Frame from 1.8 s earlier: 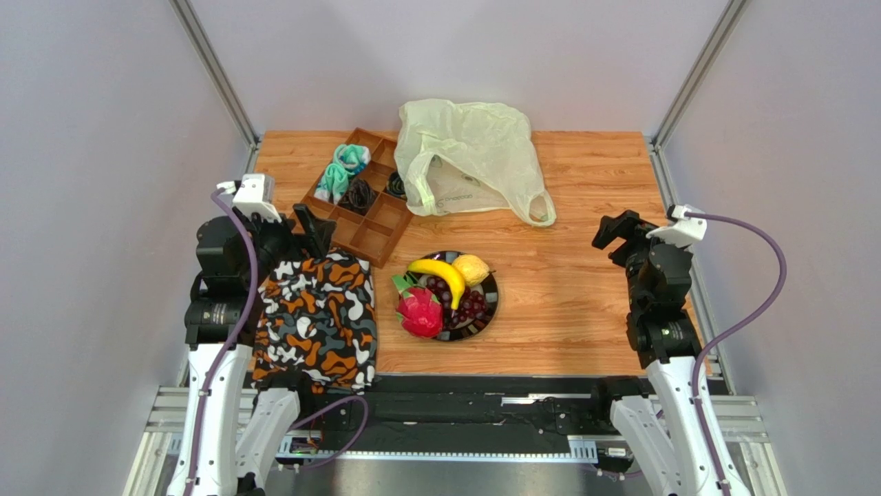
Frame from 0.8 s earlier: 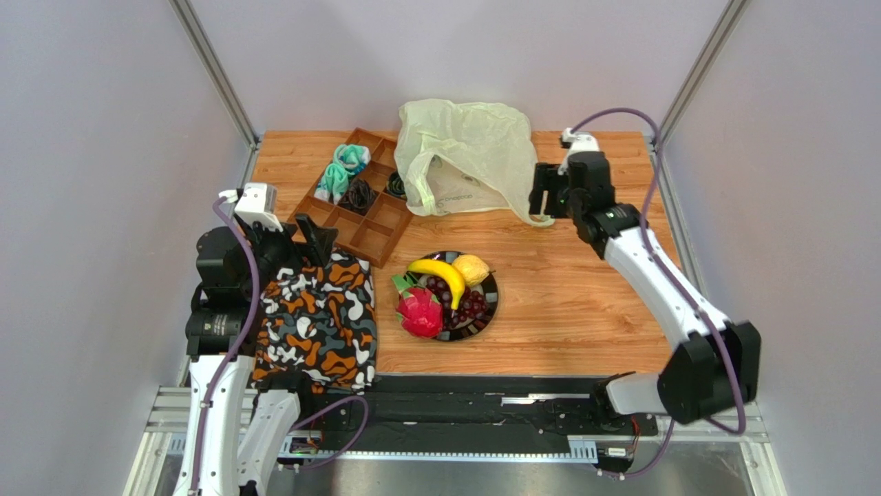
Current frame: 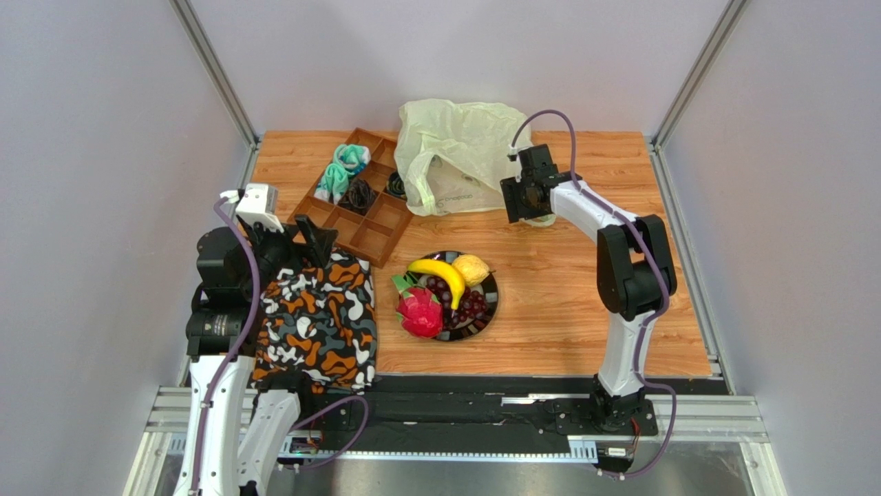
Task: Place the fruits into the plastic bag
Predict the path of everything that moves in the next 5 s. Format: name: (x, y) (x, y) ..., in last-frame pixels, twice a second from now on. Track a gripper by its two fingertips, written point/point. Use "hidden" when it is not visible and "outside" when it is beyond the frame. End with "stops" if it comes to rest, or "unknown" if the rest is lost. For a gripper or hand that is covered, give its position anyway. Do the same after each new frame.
pale green plastic bag: (469, 158) (471, 159) (494, 167) (503, 179) (500, 195) (507, 200) (507, 202) (499, 202) (490, 201) (487, 206) (485, 208)
robot's left gripper: (299, 226)/(335, 229) (304, 227)/(339, 230) (320, 220)/(352, 230) (377, 220)/(404, 232) (400, 219)/(429, 222) (418, 236)/(444, 236) (435, 232)/(450, 232) (445, 211)/(445, 211) (432, 222)/(432, 222) (426, 229)/(426, 229) (424, 230)/(424, 230)
robot's right gripper: (514, 218)/(537, 212) (525, 219)/(526, 218) (536, 184)/(536, 184) (521, 193)/(521, 193) (526, 183)/(526, 183) (526, 186)/(526, 186) (526, 187)/(526, 187) (537, 193)/(537, 193) (534, 207)/(546, 207) (541, 195)/(572, 195) (484, 242)/(507, 237)

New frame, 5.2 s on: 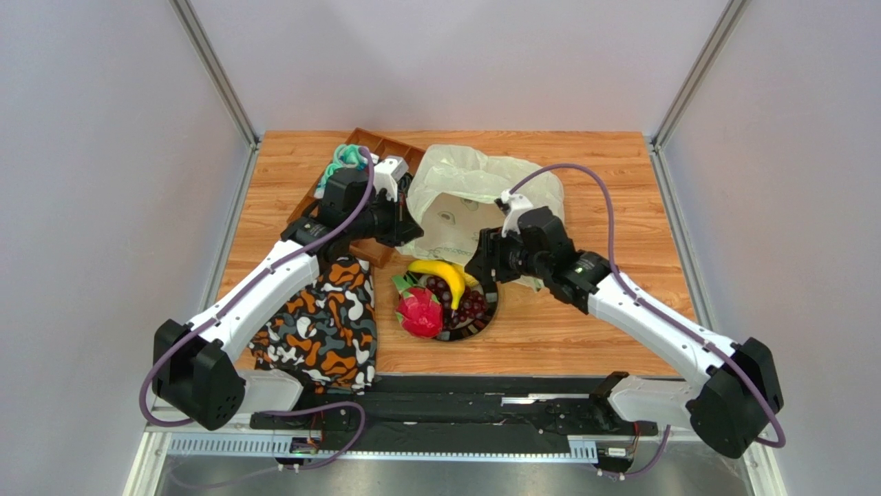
yellow banana: (443, 276) (443, 276) (443, 276) (443, 276) (443, 276) (444, 274) (459, 274) (477, 252) (473, 212) hidden (520, 226)
robot's right gripper: (465, 269)/(484, 264) (452, 288)/(468, 284) (450, 289)/(466, 285) (448, 291)/(464, 287) (448, 288)/(459, 286) (448, 284)/(459, 281) (468, 295)/(479, 292) (488, 279)/(500, 276) (479, 219)/(492, 215) (506, 211)/(519, 209) (519, 216)/(532, 214)

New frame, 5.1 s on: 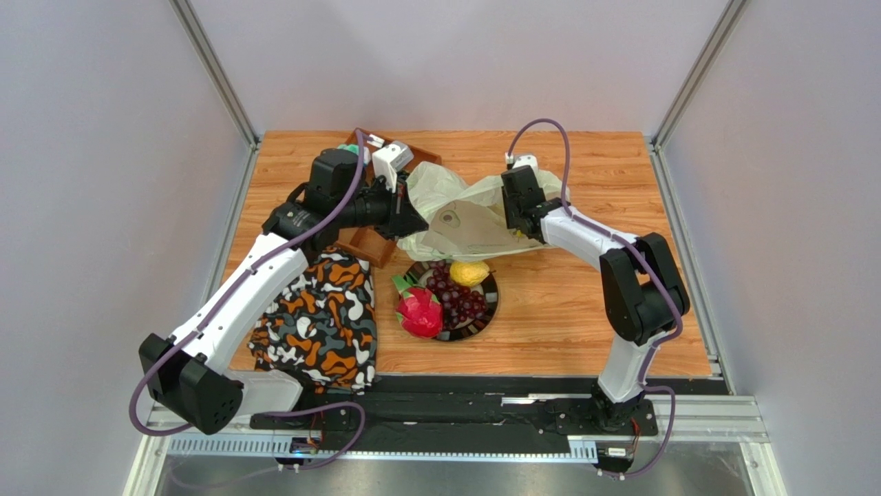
pale green plastic bag: (482, 215) (481, 216) (478, 221) (474, 235) (476, 238) (458, 238) (460, 232) (462, 233) (462, 230) (467, 230) (480, 231)
yellow banana: (520, 226) (522, 229) (524, 234) (523, 254) (522, 259) (505, 260) hidden (508, 258) hidden (511, 258) hidden
robot's right gripper: (518, 217)/(533, 215) (506, 223)/(535, 219) (483, 220)/(510, 213) (471, 245)/(492, 230) (469, 248)/(490, 236) (430, 264)/(451, 242) (426, 242)/(454, 224) (423, 266)/(447, 248) (422, 266)/(433, 242) (431, 274)/(451, 259) (471, 232)/(491, 228)

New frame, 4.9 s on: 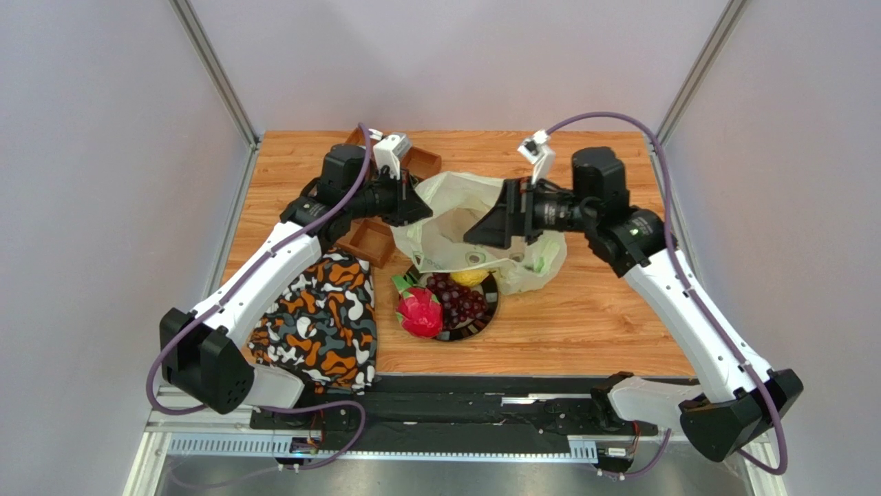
pale green plastic bag: (479, 231) (485, 226) (486, 227) (484, 227) (487, 225) (489, 220) (491, 217) (496, 204) stops
robot's left gripper: (432, 212)/(432, 212) (440, 194)/(440, 194) (439, 196)/(439, 196) (430, 206)/(430, 206) stops
robot's right gripper: (464, 238)/(484, 230) (478, 233)/(497, 230) (434, 242)/(455, 220) (404, 306)/(435, 280) (431, 305)/(464, 284) (466, 302)/(493, 290) (468, 296)/(492, 287) (480, 265)/(502, 263) (482, 273)/(496, 273) (487, 271)/(492, 271) (491, 262)/(491, 262)

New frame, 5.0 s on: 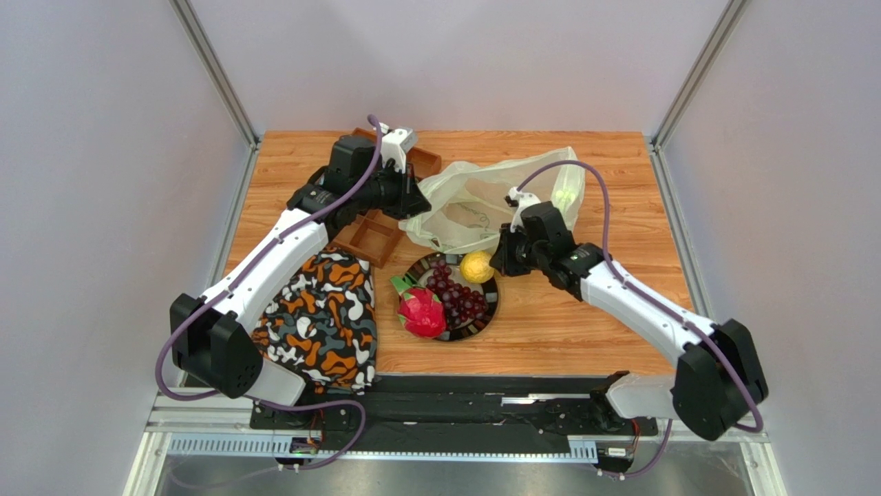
yellow lemon: (478, 267) (463, 278) (461, 224) (474, 208) (485, 221) (483, 226) hidden (497, 227) stops
robot's right gripper: (491, 263)/(491, 263) (481, 272)/(481, 272) (486, 222)/(486, 222) (480, 204)/(480, 204) (491, 217)/(491, 217) (489, 227)/(495, 225) (478, 232)/(501, 225) (462, 215)/(489, 205) (446, 286)/(464, 270) (462, 300)/(478, 290) (465, 305)/(479, 296)

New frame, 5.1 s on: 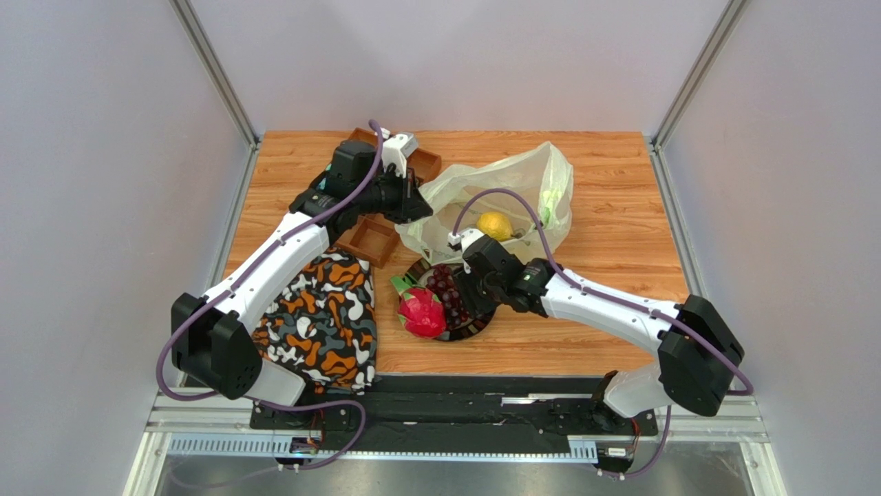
bunch of dark red grapes: (457, 295) (457, 295) (457, 294) (459, 293) (465, 291) (484, 284) (491, 262) (488, 223) (472, 215) (478, 234) (482, 240)
robot's right gripper: (465, 305)/(479, 297) (465, 310)/(476, 302) (468, 306)/(473, 303) (478, 295)/(480, 294) (492, 283)/(494, 282) (495, 272)/(497, 271) (497, 250)/(498, 249) (492, 197)/(494, 196) (480, 188)/(482, 188) (485, 208)/(487, 207) (494, 219)/(495, 218)

